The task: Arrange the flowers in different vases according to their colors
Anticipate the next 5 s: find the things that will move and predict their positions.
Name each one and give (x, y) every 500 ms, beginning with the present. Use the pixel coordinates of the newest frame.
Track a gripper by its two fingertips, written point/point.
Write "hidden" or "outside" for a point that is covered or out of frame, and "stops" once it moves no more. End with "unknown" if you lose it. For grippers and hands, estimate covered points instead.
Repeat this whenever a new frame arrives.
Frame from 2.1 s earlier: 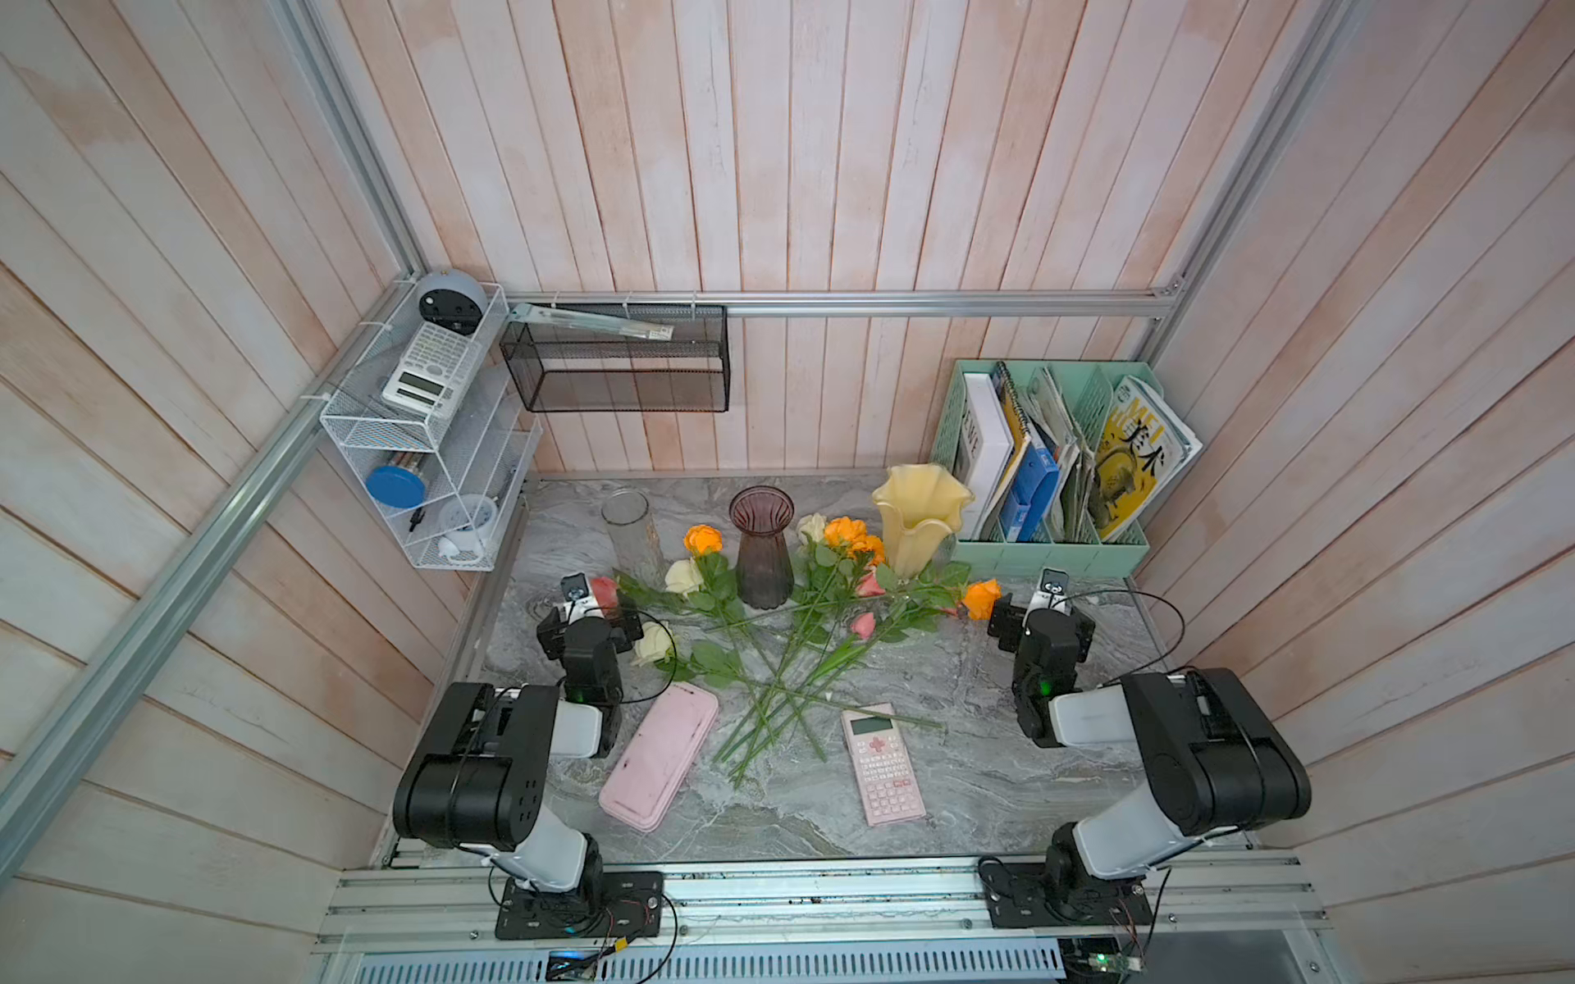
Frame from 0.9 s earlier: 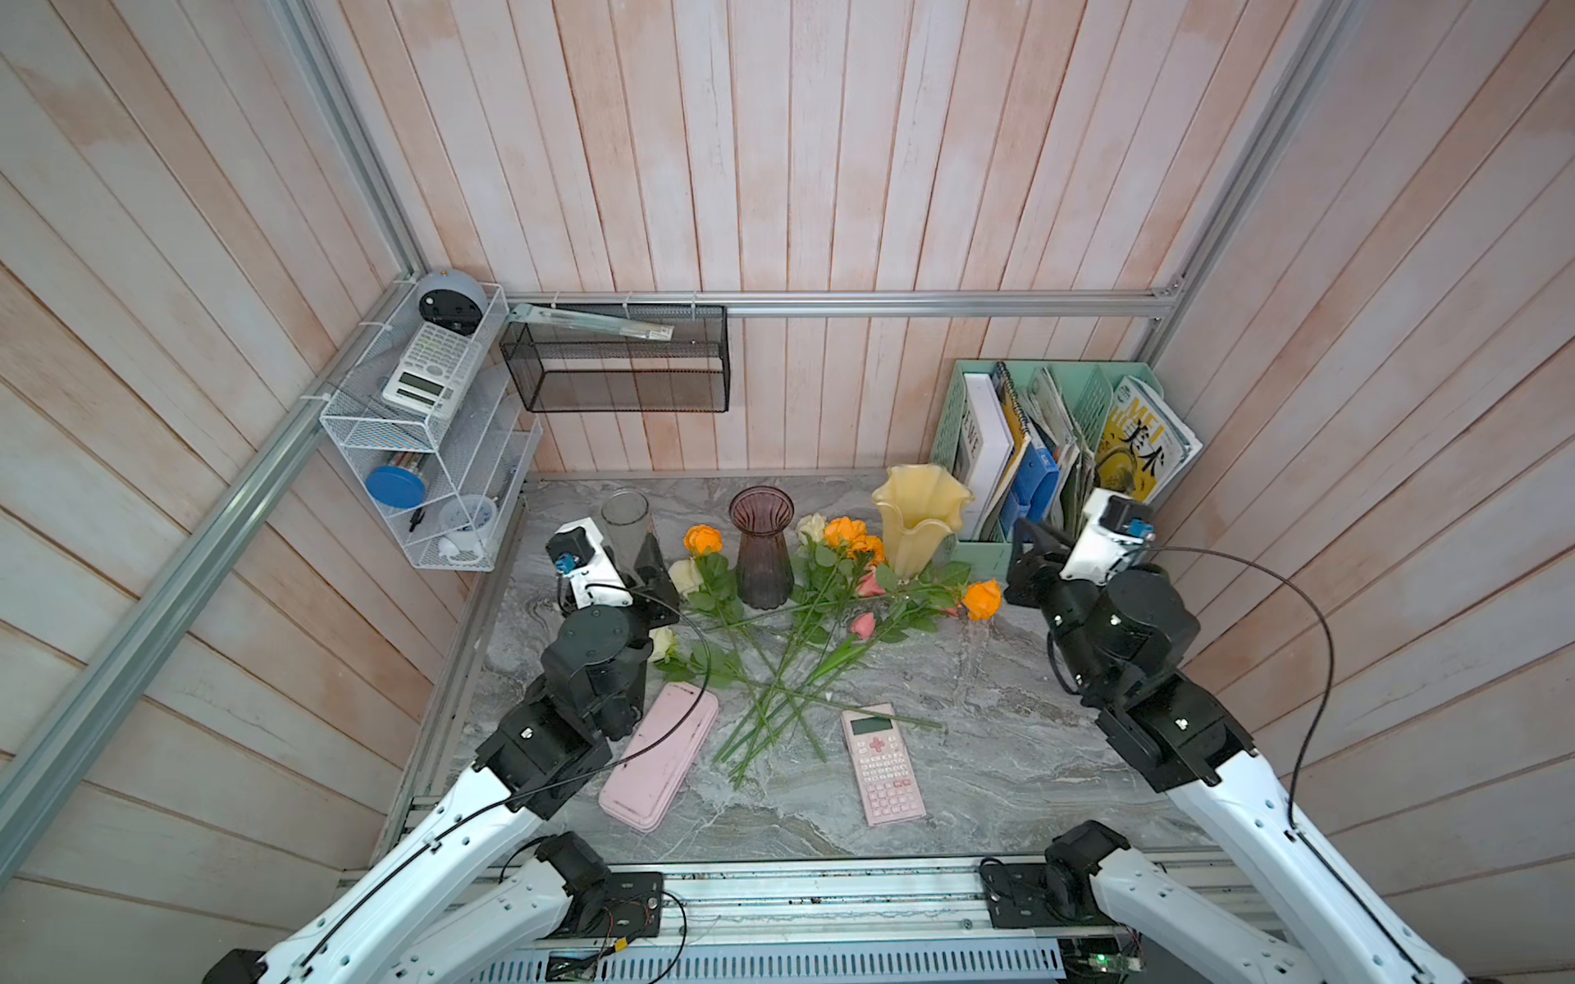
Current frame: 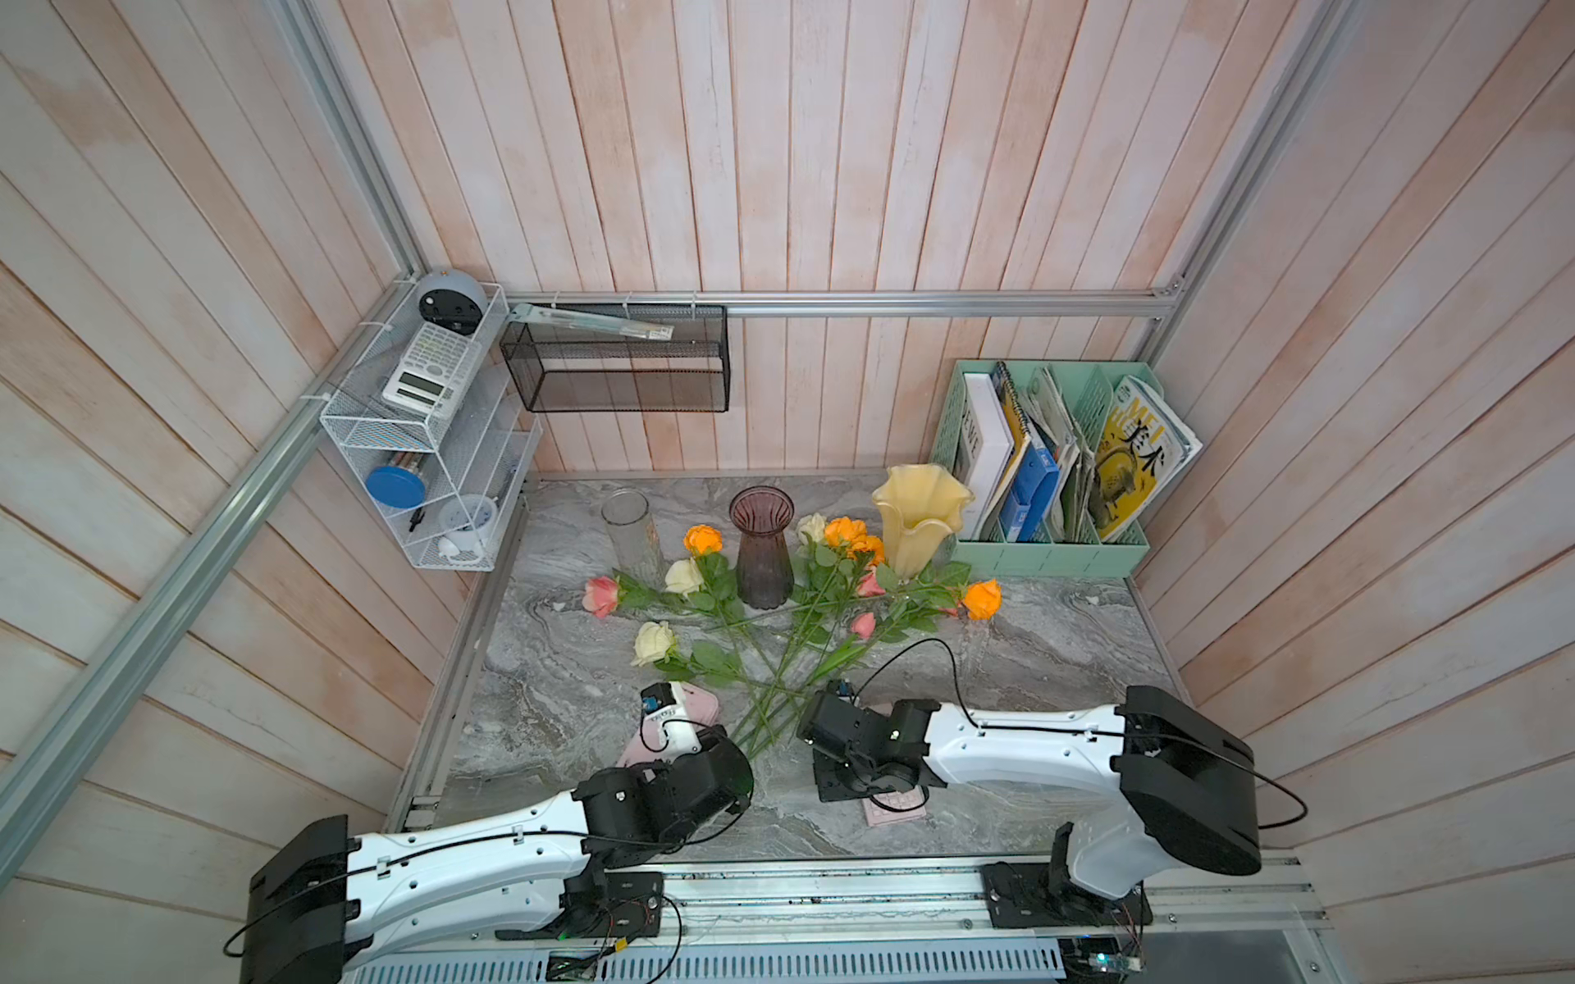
pink calculator: (883, 763) (931, 755) (986, 746) (1004, 743) stops
pink pencil case: (660, 755) (660, 755) (660, 755) (649, 750) (630, 743) (623, 739) (607, 729) (570, 712) (546, 704) stops
robot's left gripper: (721, 731)/(722, 731) (722, 731)/(723, 731) (716, 747)/(717, 746) (690, 757)/(691, 756) (592, 744)/(592, 743) (661, 711)/(662, 710) (687, 745)/(687, 744) (585, 741)/(585, 740) (615, 688)/(631, 661) (735, 680)/(769, 669) (803, 646)/(842, 651)
robot's right gripper: (830, 779)/(833, 778) (938, 748)/(947, 751) (983, 682)/(995, 688) (954, 651)/(966, 655) (923, 653)/(936, 656) (922, 650)/(934, 653) (917, 642)/(930, 645) (915, 638)/(928, 640) (909, 648)/(929, 651) (855, 652)/(879, 655) (903, 664)/(927, 670)

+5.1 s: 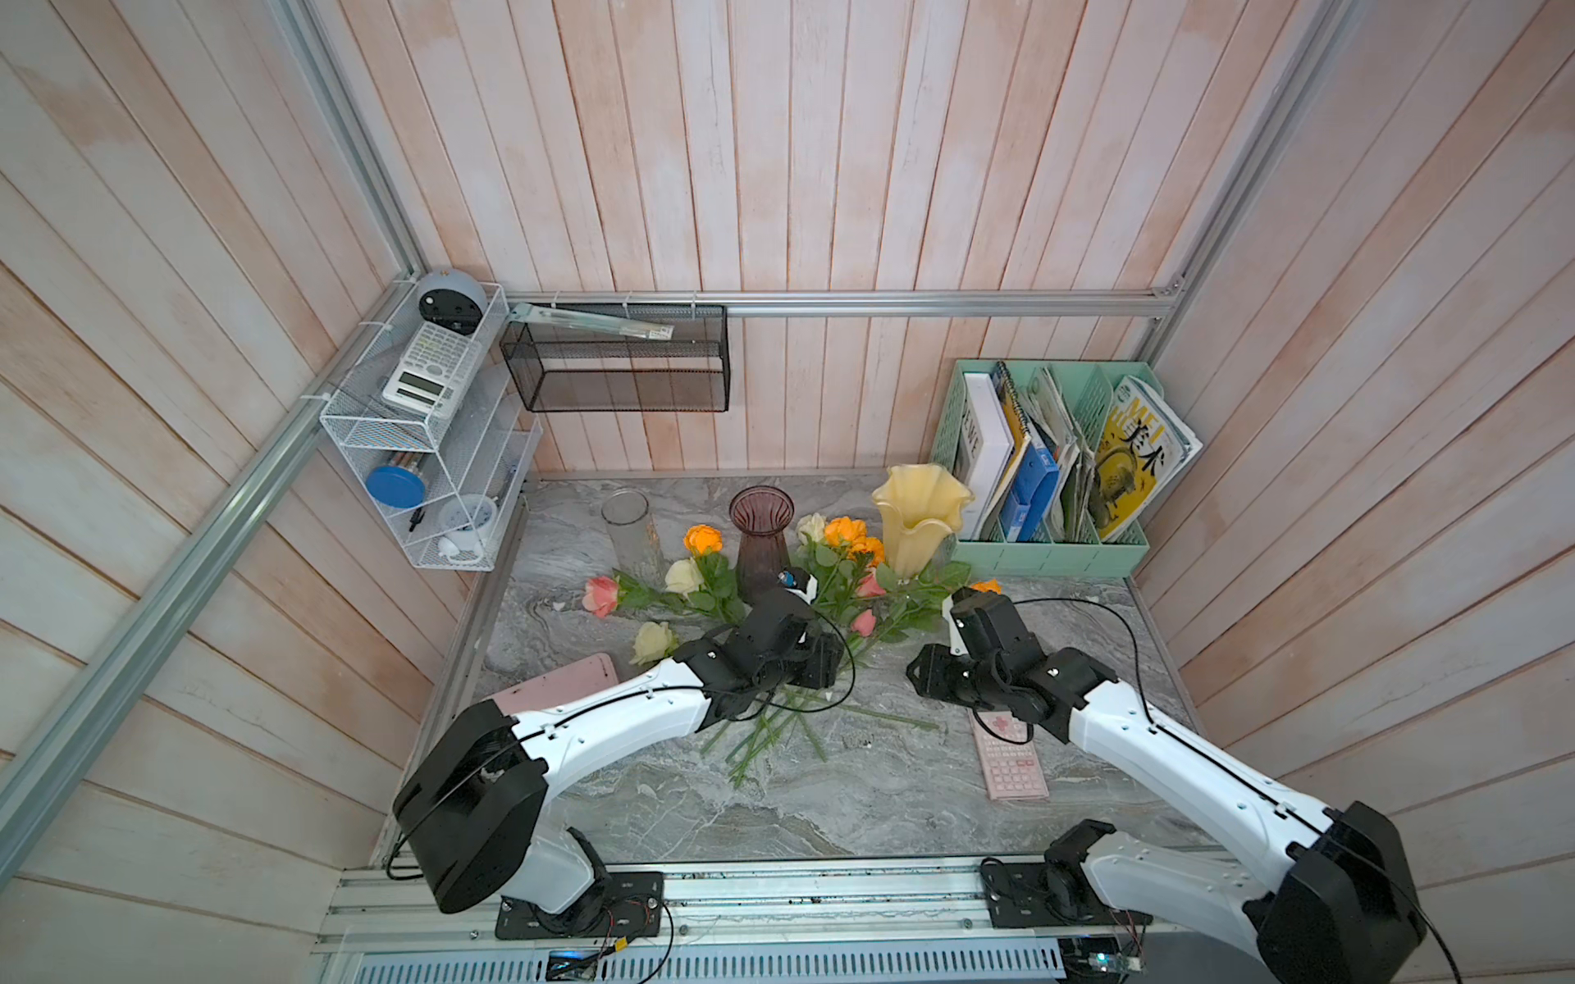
orange marigold: (832, 605) (832, 605) (831, 599) (830, 594) (822, 546) (804, 435) (792, 361) (783, 366) (778, 425) (786, 482) (790, 482)
robot's left gripper: (804, 645)/(843, 651) (808, 643)/(841, 653) (817, 638)/(843, 646) (828, 640)/(829, 640) (828, 622)/(829, 622) (810, 549)/(811, 549) (786, 420)/(787, 420) (773, 409)/(775, 409) (757, 456)/(776, 458) (744, 458)/(812, 469) (761, 567)/(819, 589)

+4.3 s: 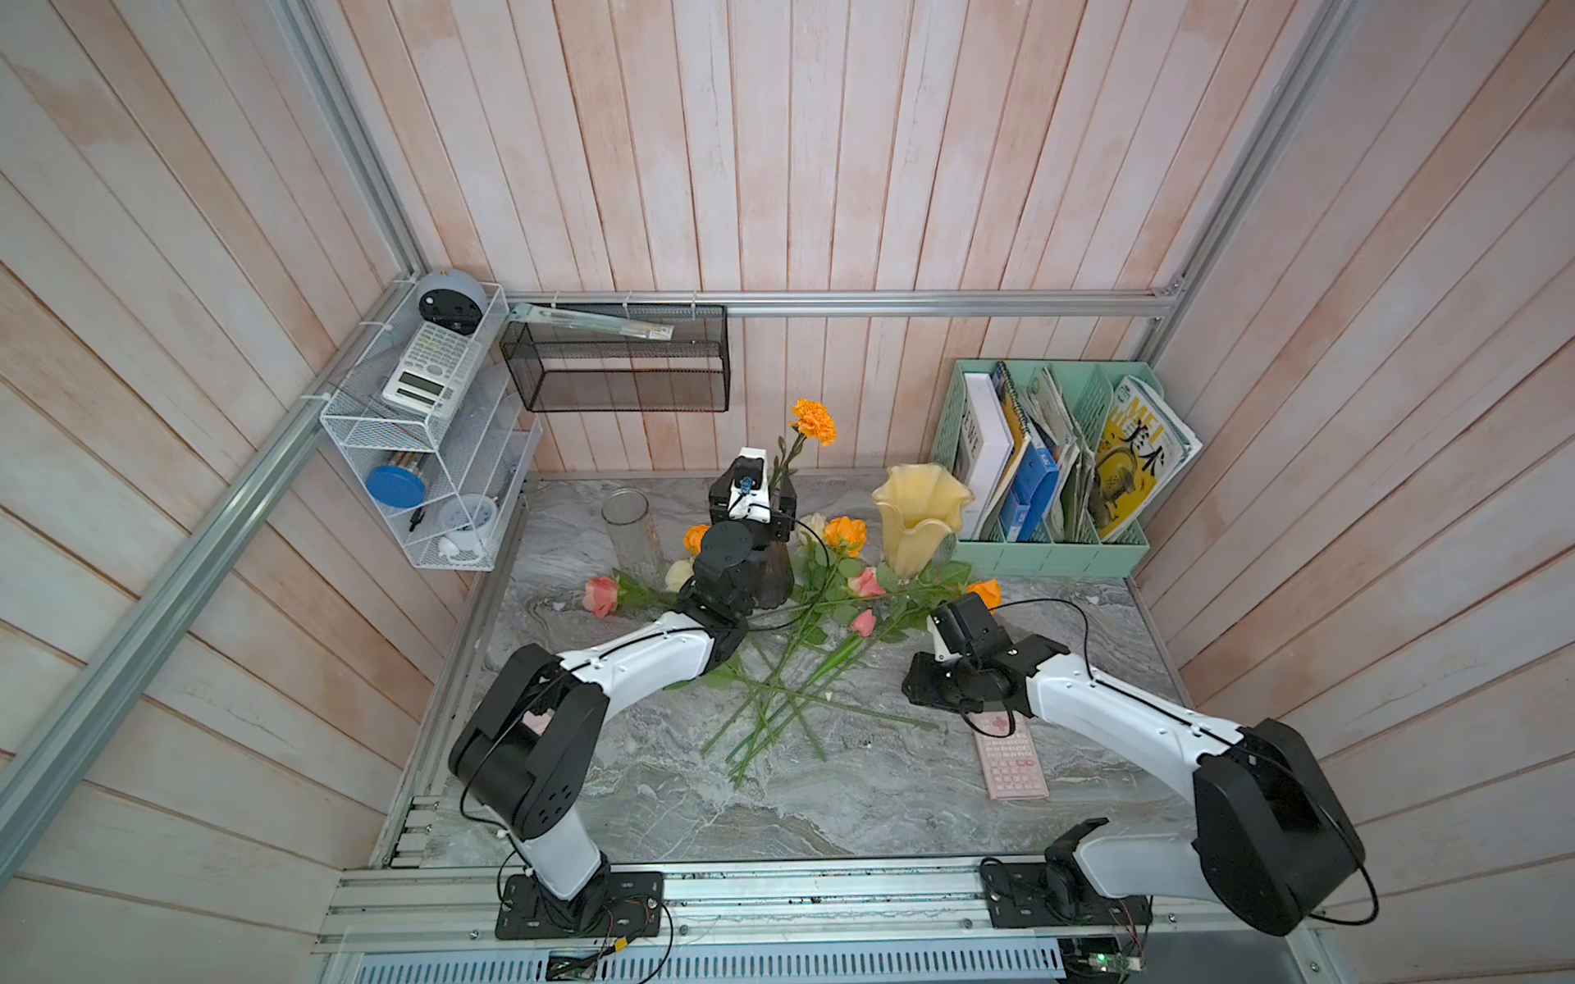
orange rose: (736, 610) (736, 610) (736, 610) (736, 610) (736, 610) (736, 610) (736, 606) (736, 588) (748, 489) (760, 389) (766, 342)
robot's left gripper: (740, 461)/(786, 466) (751, 516)/(818, 541) (727, 624)/(778, 619) (714, 644)/(753, 624) (728, 646)/(759, 629) (738, 645)/(752, 637) (743, 641)/(747, 639) (740, 627)/(743, 626) (719, 600)/(722, 600) (754, 485)/(758, 485) (754, 399)/(758, 399)

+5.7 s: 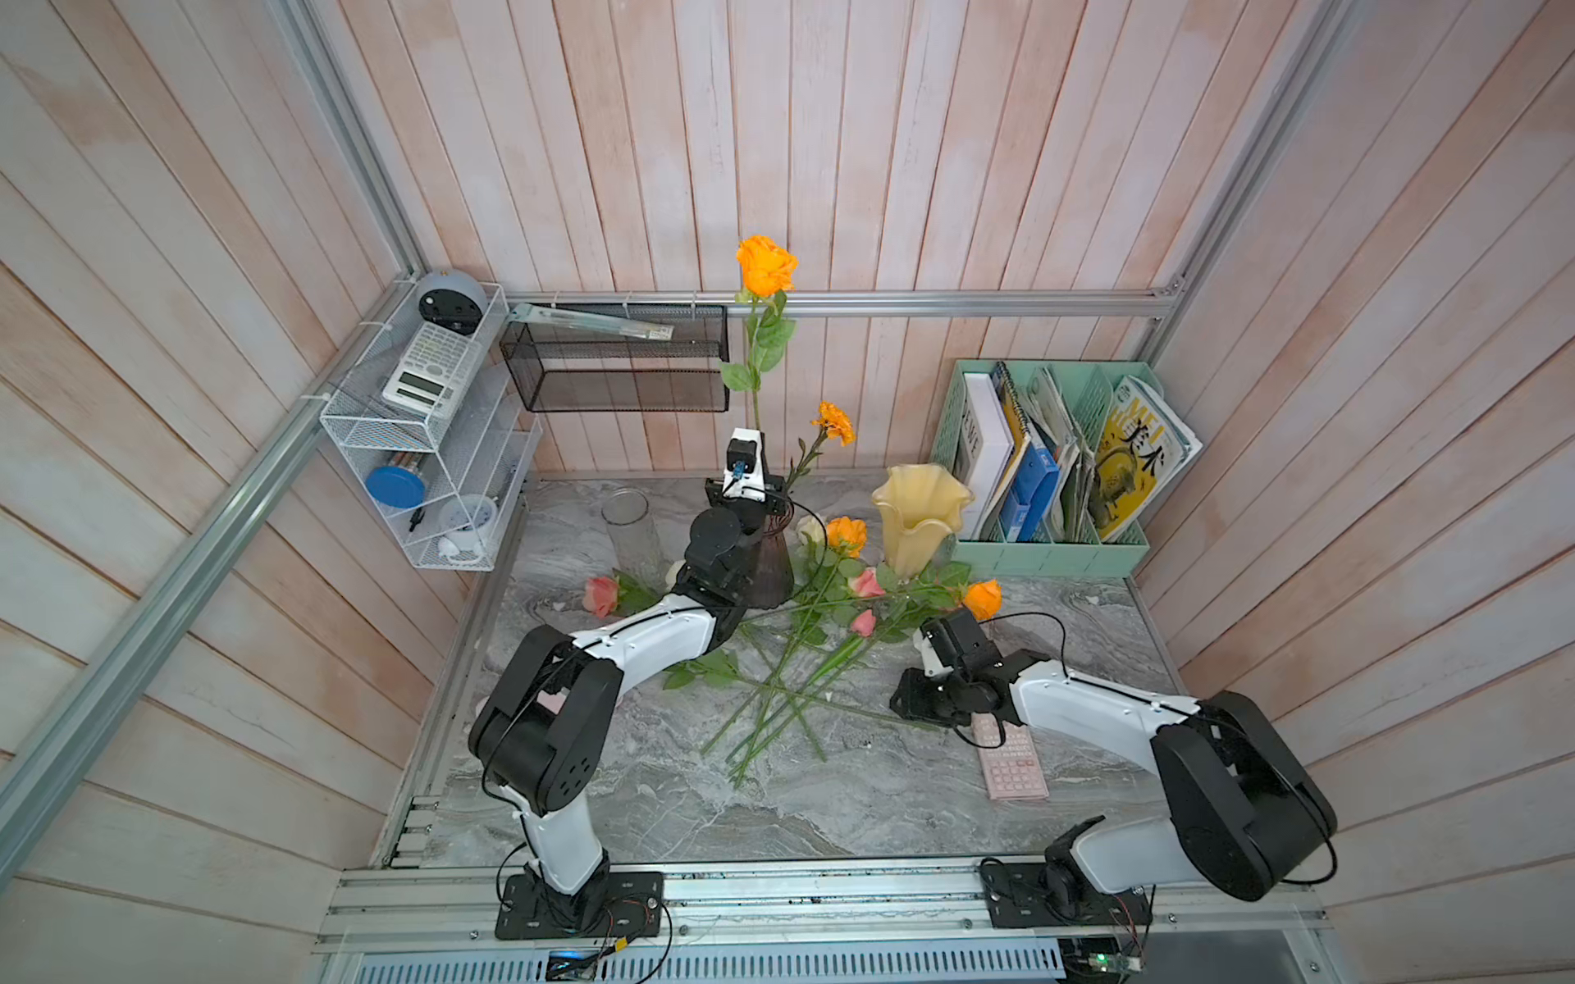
orange rose: (758, 384) (763, 460) stops
robot's left gripper: (758, 435)/(762, 435) (734, 473)/(792, 480) (728, 552)/(795, 567) (777, 616)/(828, 646) (776, 626)/(815, 647) (777, 634)/(806, 648) (784, 643)/(799, 650) (789, 642)/(793, 643) (786, 640)/(800, 646) (780, 640)/(791, 644) (780, 643)/(783, 644)
robot's right gripper: (891, 705)/(912, 709) (899, 715)/(919, 719) (903, 721)/(923, 725) (908, 721)/(929, 725) (919, 727)/(940, 732) stops

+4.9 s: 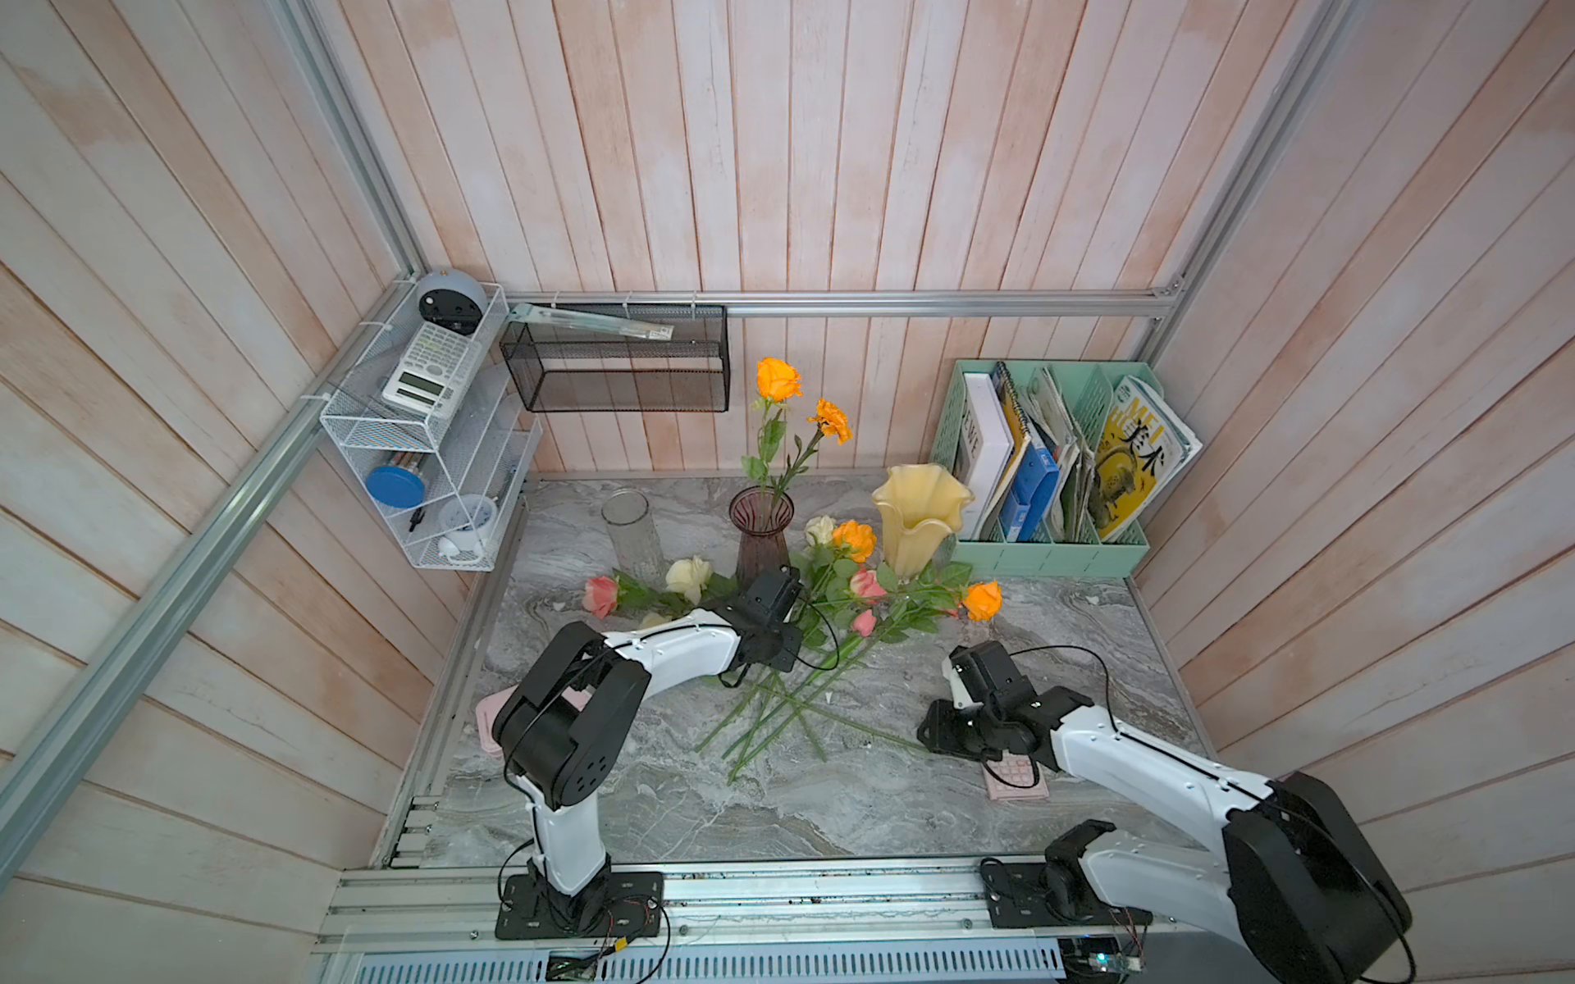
large orange rose: (805, 622) (802, 598) (812, 494) (749, 360) (744, 352) (749, 420) (743, 501) (740, 520) (746, 526) stops
robot's left gripper: (778, 642)/(784, 644) (790, 632)/(792, 633) (791, 566)/(793, 568) (752, 456)/(755, 457) (752, 431)/(755, 431) (753, 460)/(756, 460) (731, 486)/(790, 493) (732, 534)/(801, 549) (731, 632)/(793, 656) (694, 658)/(759, 656) (673, 675)/(736, 661)
robot's right gripper: (919, 735)/(940, 739) (918, 734)/(939, 738) (917, 732)/(938, 737) (910, 723)/(931, 728) (907, 720)/(928, 724) (906, 719)/(926, 723) (907, 721)/(928, 725) (913, 727)/(935, 731) (916, 728)/(937, 732) (860, 723)/(880, 711) (839, 738)/(856, 721)

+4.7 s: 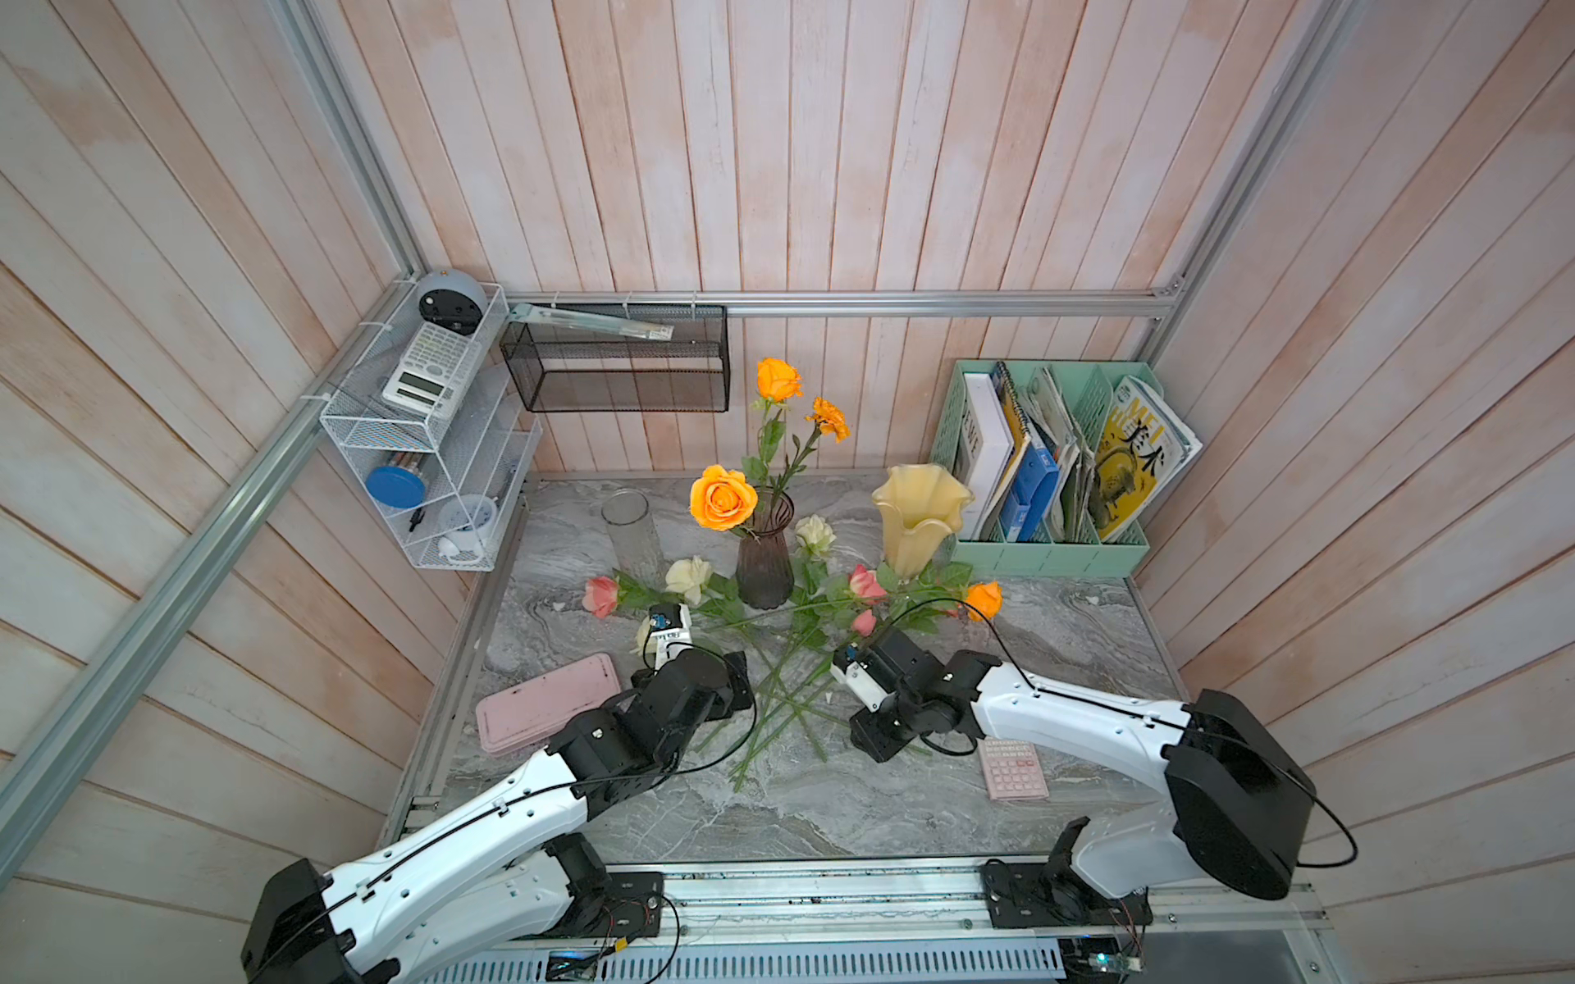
white rose: (763, 684) (763, 684) (765, 679) (768, 653) (766, 592) (784, 441) (957, 257) (985, 241) (960, 325) (989, 465) (1009, 451)
robot's left gripper: (678, 668)/(743, 657) (670, 679)/(734, 664) (669, 694)/(730, 681) (679, 694)/(738, 686) (695, 695)/(748, 699) (703, 699)/(753, 710) (715, 692)/(765, 703) (720, 690)/(770, 702) (720, 694)/(772, 704) (721, 691)/(773, 700) (728, 678)/(784, 692)
robot's right gripper: (854, 742)/(872, 728) (840, 733)/(857, 716) (836, 725)/(839, 721) (835, 715)/(838, 711) (841, 700)/(844, 696) (842, 625)/(844, 620) (957, 434)/(962, 432) (951, 401)/(956, 401) (942, 444)/(947, 444) (951, 482)/(972, 482) (961, 493)/(995, 493)

